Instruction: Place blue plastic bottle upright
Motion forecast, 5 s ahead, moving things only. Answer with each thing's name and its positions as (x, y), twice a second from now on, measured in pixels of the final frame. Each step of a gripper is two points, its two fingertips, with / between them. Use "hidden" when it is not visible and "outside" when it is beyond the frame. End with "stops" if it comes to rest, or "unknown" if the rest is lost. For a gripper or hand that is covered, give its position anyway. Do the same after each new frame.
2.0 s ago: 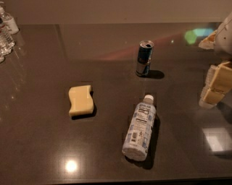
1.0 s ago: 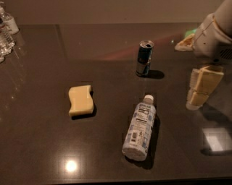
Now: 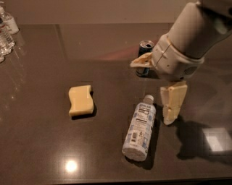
clear plastic bottle with blue label: (140, 129) (140, 129) (140, 129) (140, 129) (140, 129) (140, 129) (140, 129) (141, 124) (143, 106) (143, 93) (143, 80)
robot gripper with yellow fingers: (131, 65)/(167, 123) (115, 84)/(165, 134) (111, 95)/(169, 138) (112, 104)/(175, 137) (116, 108)/(181, 135) (119, 111)/(175, 133) (128, 119)/(158, 130) (130, 114)/(156, 125) (132, 96)/(157, 109) (133, 83)/(157, 95) (133, 70)/(157, 82)

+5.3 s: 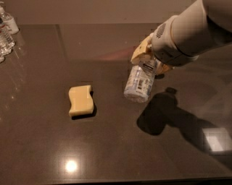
clear plastic bottle with blue label: (143, 72) (143, 67) (144, 64) (147, 64) (152, 63) (159, 62) (162, 63) (162, 62) (165, 62) (171, 62) (174, 64)
robot gripper with yellow fingers: (133, 61)/(157, 73) (133, 58)/(156, 69) (133, 55)/(155, 66) (137, 54)/(156, 65) (144, 55)/(158, 62) (150, 59)/(161, 60) (154, 66)/(163, 59) (154, 68)/(164, 57) (156, 69)/(169, 56) (162, 68)/(175, 57) (165, 69)/(178, 59)

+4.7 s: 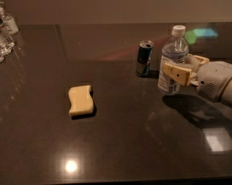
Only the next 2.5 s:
clear plastic bottle with blue label: (173, 62) (175, 65) (177, 68) (177, 71) (177, 73) (175, 74)
robot gripper with yellow fingers: (163, 68)/(177, 57) (165, 70)/(178, 60) (167, 72)/(180, 64) (168, 75)/(181, 66) (167, 76)/(181, 68) (166, 77)/(180, 69)

